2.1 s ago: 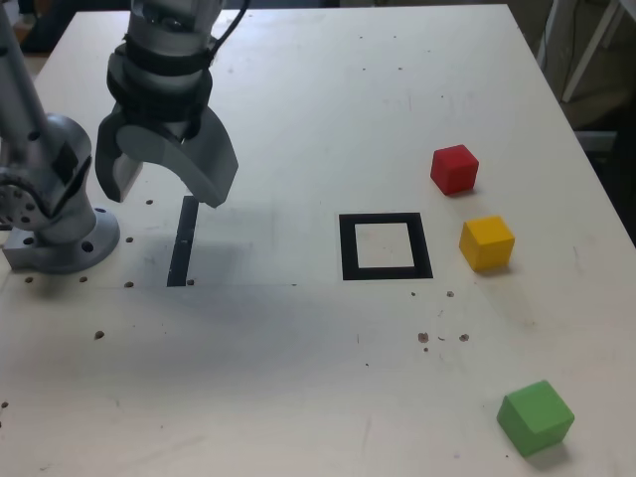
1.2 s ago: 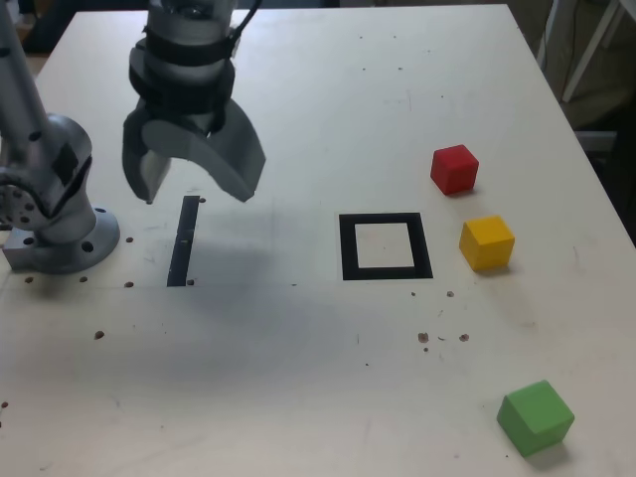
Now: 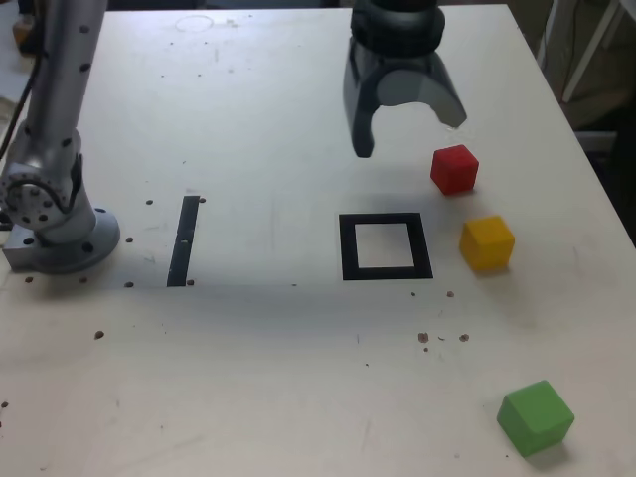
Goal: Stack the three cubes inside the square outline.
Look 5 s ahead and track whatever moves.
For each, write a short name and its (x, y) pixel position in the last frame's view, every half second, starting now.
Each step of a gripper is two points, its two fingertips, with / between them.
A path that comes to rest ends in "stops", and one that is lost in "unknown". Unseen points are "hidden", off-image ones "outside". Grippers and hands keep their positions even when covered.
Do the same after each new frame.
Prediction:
red cube: (454, 170) (454, 170) (454, 170) (454, 170) (455, 170) (444, 168) (409, 172) (378, 196) (378, 217) (379, 228) (378, 238)
gripper: (447, 146)/(367, 144) (478, 148)/(404, 151) (481, 162)/(416, 164) (478, 170)/(425, 172) (459, 177)/(433, 179) (463, 181)/(438, 183) (422, 177)/(395, 177) (391, 206)/(362, 204) (395, 226)/(365, 223) (393, 242)/(364, 238) (440, 247)/(355, 236)

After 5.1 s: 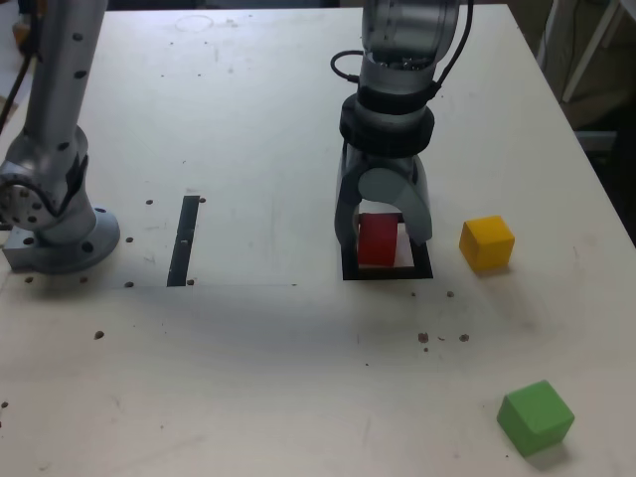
yellow cube: (487, 243) (487, 243) (487, 243) (487, 243) (487, 243) (485, 241) (482, 237) (478, 232) (461, 195) (430, 190) (396, 197)
gripper: (440, 247)/(355, 236) (426, 200)/(341, 188) (496, 181)/(411, 151) (523, 221)/(453, 170) (523, 273)/(461, 214) (518, 276)/(470, 231) (496, 258)/(472, 236) (497, 250)/(473, 230) (488, 211)/(459, 195) (430, 163)/(398, 155) (407, 195)/(373, 193)

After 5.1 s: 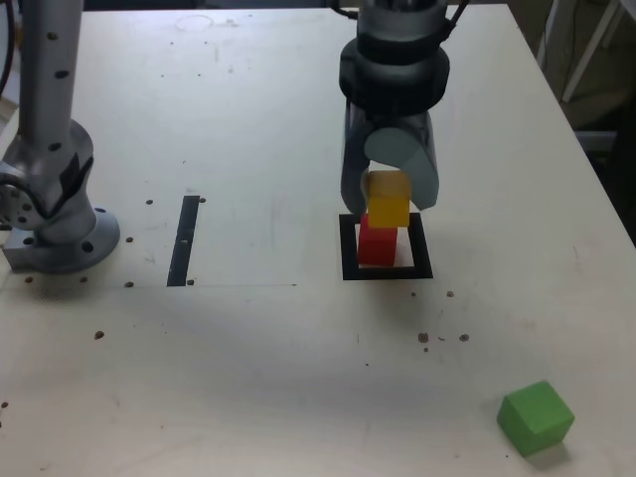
yellow cube: (389, 199) (379, 204) stops
gripper: (407, 203)/(373, 201) (392, 212)/(359, 209) (397, 214)/(365, 211) (440, 211)/(353, 202) (444, 191)/(355, 185) (502, 142)/(400, 134) (612, 225)/(500, 181) (619, 339)/(517, 260) (608, 417)/(517, 325) (600, 464)/(518, 374) (581, 472)/(521, 403)

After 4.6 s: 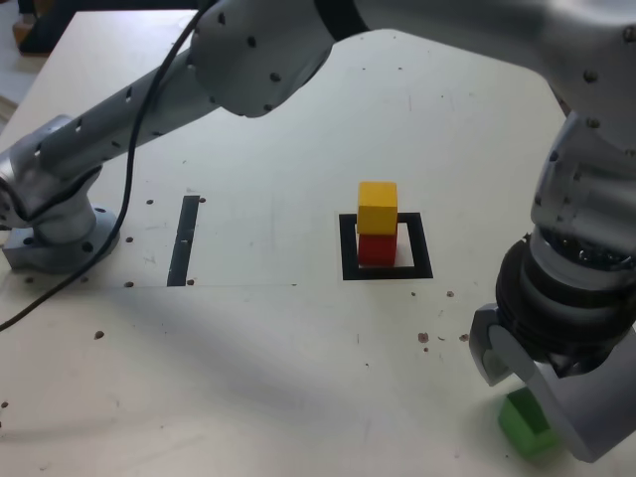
green cube: (536, 418) (536, 418) (536, 418) (519, 408) (469, 253) (399, 135) (385, 146) (379, 156) (383, 166) (386, 177) (387, 182)
gripper: (600, 468)/(519, 378) (571, 466)/(521, 409) (554, 451)/(521, 411) (541, 436)/(508, 397) (495, 271)/(456, 248) (426, 148)/(384, 141) (407, 154)/(367, 151) (400, 170)/(362, 166) (403, 181)/(365, 177) (445, 190)/(365, 181) (449, 187)/(358, 176)

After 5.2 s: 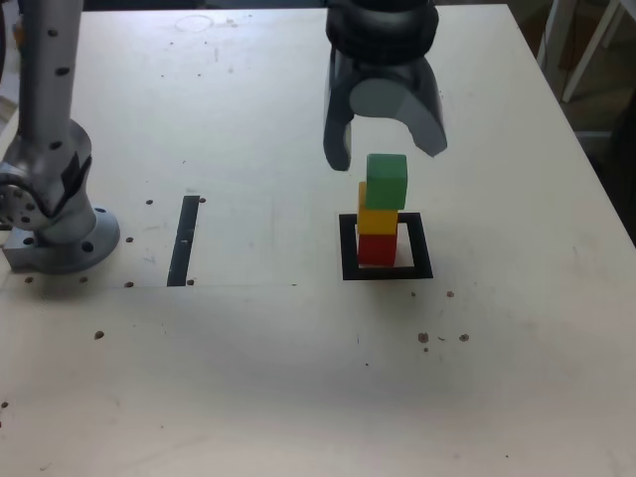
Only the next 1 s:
gripper: (440, 160)/(345, 152) (320, 155)/(228, 141) (254, 196)/(165, 182)

